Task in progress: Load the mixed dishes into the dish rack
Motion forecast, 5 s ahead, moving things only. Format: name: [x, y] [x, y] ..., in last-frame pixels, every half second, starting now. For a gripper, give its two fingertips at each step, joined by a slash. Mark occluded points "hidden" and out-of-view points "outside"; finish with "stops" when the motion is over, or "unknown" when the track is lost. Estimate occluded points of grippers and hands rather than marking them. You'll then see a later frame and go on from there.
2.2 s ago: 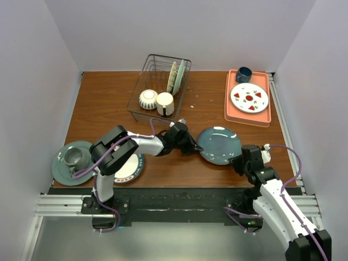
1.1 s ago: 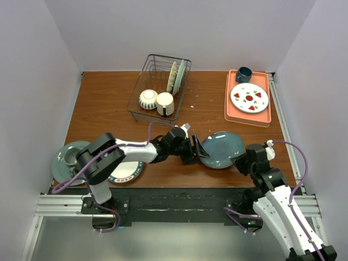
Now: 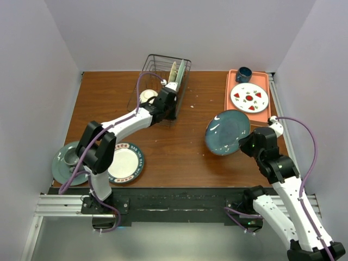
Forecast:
dark teal plate: [228, 133] [229, 130] [231, 127] [234, 127] [232, 104] [205, 85] [183, 80] [180, 79] [175, 83] [173, 88] [171, 89]
wire dish rack: [160, 89] [161, 90] [170, 100] [175, 106] stops
striped white bowl: [148, 99] [151, 101] [159, 112] [164, 117] stops
yellow plate: [172, 77] [173, 78] [179, 86] [183, 90] [183, 90] hidden hidden [183, 90] [183, 90] [183, 90] hidden
pale green plate: [179, 77] [180, 78] [187, 85] [191, 89] [191, 89] hidden hidden [191, 89] [191, 89] [191, 89] hidden
robot's left gripper: [172, 113]/[174, 114] [178, 117]/[178, 117] [196, 127]/[196, 127] [203, 131]/[203, 131] [186, 116]/[201, 119] [156, 104]/[174, 104] [130, 112]/[148, 108] [126, 112]/[143, 107] stops
robot's right gripper: [241, 140]/[242, 141] [242, 138]/[243, 138] [244, 136]/[245, 136] [247, 135]/[248, 136] [247, 117]/[248, 117] [218, 84]/[218, 84] [189, 80]/[190, 80] [184, 78]/[184, 78] [178, 81]/[179, 81] [174, 88]/[178, 88] [172, 83]/[182, 83]

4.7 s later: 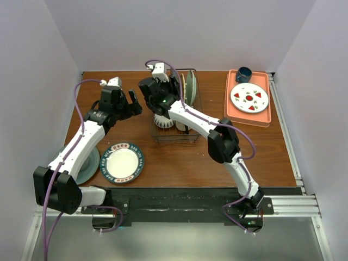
white plate with green rim: [122, 163] [122, 163] [122, 163] [122, 163] [122, 163] [122, 163] [125, 164] [144, 162] [152, 164] [156, 165] [160, 166]
robot's left gripper: [124, 114]/[141, 108] [124, 113]/[141, 108] [121, 113]/[139, 108] [120, 119]/[138, 114] [122, 118]/[139, 113] [122, 118]/[139, 114] [122, 118]/[140, 114] [123, 126]/[139, 122] [125, 148]/[141, 142] [126, 151]/[141, 145] [126, 152]/[141, 146]
robot's right gripper: [172, 85]/[181, 84] [170, 80]/[187, 79] [169, 93]/[191, 90] [155, 154]/[169, 147] [146, 164]/[154, 163] [134, 168]/[143, 168] [144, 165]/[145, 165] [162, 162]/[164, 162] [172, 164]/[174, 164] [176, 164]/[179, 164] [181, 163]/[183, 163]

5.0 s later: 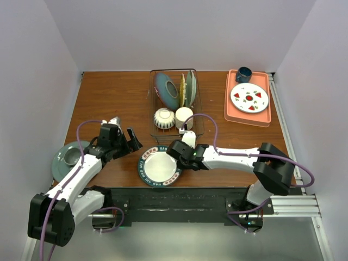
white plate with green rim: [160, 166] [161, 166] [160, 166] [160, 166] [161, 168] [165, 168] [170, 166] [172, 166] [174, 166] [174, 165] [178, 159]
robot's left gripper: [126, 152]/[141, 146] [128, 152]/[143, 146] [132, 153]/[143, 148] [133, 155]/[144, 151] [134, 157]/[145, 153] [135, 157]/[145, 153] [140, 157]/[148, 154] [147, 162]/[151, 162] [153, 164]/[154, 163] [155, 164]/[156, 164] [155, 150]/[158, 150]
robot's right gripper: [181, 163]/[183, 163] [185, 160]/[185, 160] [184, 166]/[187, 166] [182, 165]/[186, 164] [181, 167]/[182, 167] [185, 165]/[186, 165] [192, 160]/[192, 160] [194, 161]/[195, 161] [190, 164]/[199, 165] [190, 167]/[193, 167] [193, 159]/[194, 159]

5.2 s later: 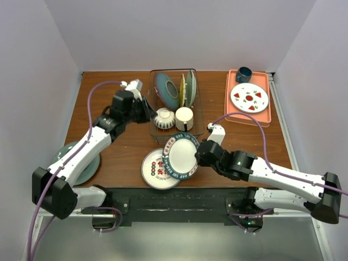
dark teal plate: [167, 91] [167, 91] [167, 91] [168, 91] [173, 90] [177, 89] stops
striped white bowl: [165, 118] [165, 118] [165, 118] [165, 118] [165, 118] [167, 119] [167, 119] [167, 119] [166, 121] [168, 122] [170, 123]
white plate with green rim: [182, 156] [172, 116] [151, 91] [151, 83] [159, 82] [167, 80] [167, 81] [167, 87] [168, 90] [170, 91] hidden
robot's left gripper: [154, 115]/[157, 114] [146, 103]/[149, 102] [129, 107]/[141, 102] [118, 113]/[132, 106] [118, 116]/[133, 110] [120, 117]/[135, 111] [121, 118]/[136, 112] [117, 112]/[132, 107] [116, 112]/[131, 106] [118, 112]/[133, 107] [121, 114]/[136, 109]
robot's right gripper: [197, 154]/[197, 154] [194, 119]/[195, 119] [167, 93]/[167, 93] [157, 82]/[158, 82] [165, 82]/[166, 82] [172, 80]/[173, 80] [171, 78]/[172, 78] [170, 87]/[170, 87] [170, 89]/[172, 89] [169, 85]/[176, 84] [170, 79]/[183, 78]

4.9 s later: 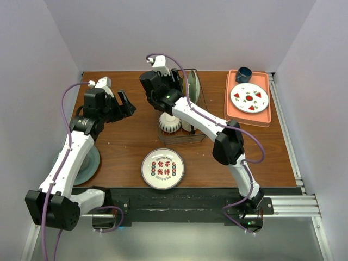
dark teal plate: [177, 90] [170, 93] stops
white plate with red characters: [163, 169] [163, 169] [163, 169] [163, 169] [163, 169] [167, 170] [172, 169] [174, 169] [176, 169] [177, 167] [178, 139]
robot's left gripper: [120, 113]/[135, 108] [125, 124]/[139, 119] [128, 133]/[142, 129] [136, 157]/[147, 151] [140, 164]/[147, 160] [147, 165]/[149, 164] [152, 166]/[152, 166] [155, 166]/[155, 166] [156, 165]/[156, 165] [154, 163]/[158, 162] [135, 128]/[151, 125]
robot's right gripper: [170, 79]/[182, 78] [171, 85]/[192, 83] [183, 115]/[204, 111] [187, 150]/[203, 147] [183, 164]/[195, 164] [178, 164]/[189, 164] [181, 165]/[190, 164] [185, 166]/[190, 166] [186, 165]/[190, 165] [188, 160]/[188, 160] [193, 128]/[193, 128]

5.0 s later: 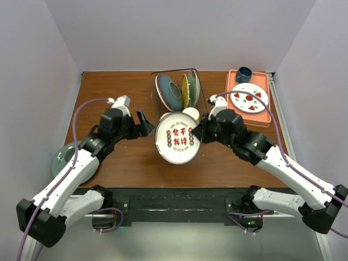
dark teal plate: [170, 93] [170, 93] [170, 93] [173, 91] [176, 90] [176, 90] [176, 90] [177, 90] [175, 91] [171, 93] [171, 93]
white plate with green rim: [166, 94] hidden hidden hidden [172, 91] [172, 91] [173, 91] [174, 91] [172, 92] [167, 94] [167, 94]
white plate with red characters: [178, 138] [155, 102] hidden [162, 82] [165, 81] [167, 85] [168, 90] [170, 92] [167, 93] [162, 94] [162, 94]
robot's left gripper: [137, 130]/[154, 127] [119, 132]/[138, 127] [120, 140]/[138, 136] [122, 143]/[140, 139] [123, 144]/[141, 140] [124, 145]/[142, 141] [125, 145]/[143, 141] [126, 146]/[143, 142] [126, 145]/[144, 142] [126, 145]/[144, 142] [128, 142]/[145, 140]
robot's right gripper: [193, 131]/[193, 131] [165, 85]/[166, 85] [159, 80]/[159, 80] [166, 77]/[166, 76] [170, 76]/[170, 76] [167, 86]/[167, 86] [171, 85]/[174, 84] [167, 87]/[175, 84] [168, 72]/[182, 69] [166, 78]/[183, 75] [184, 91]/[207, 88]

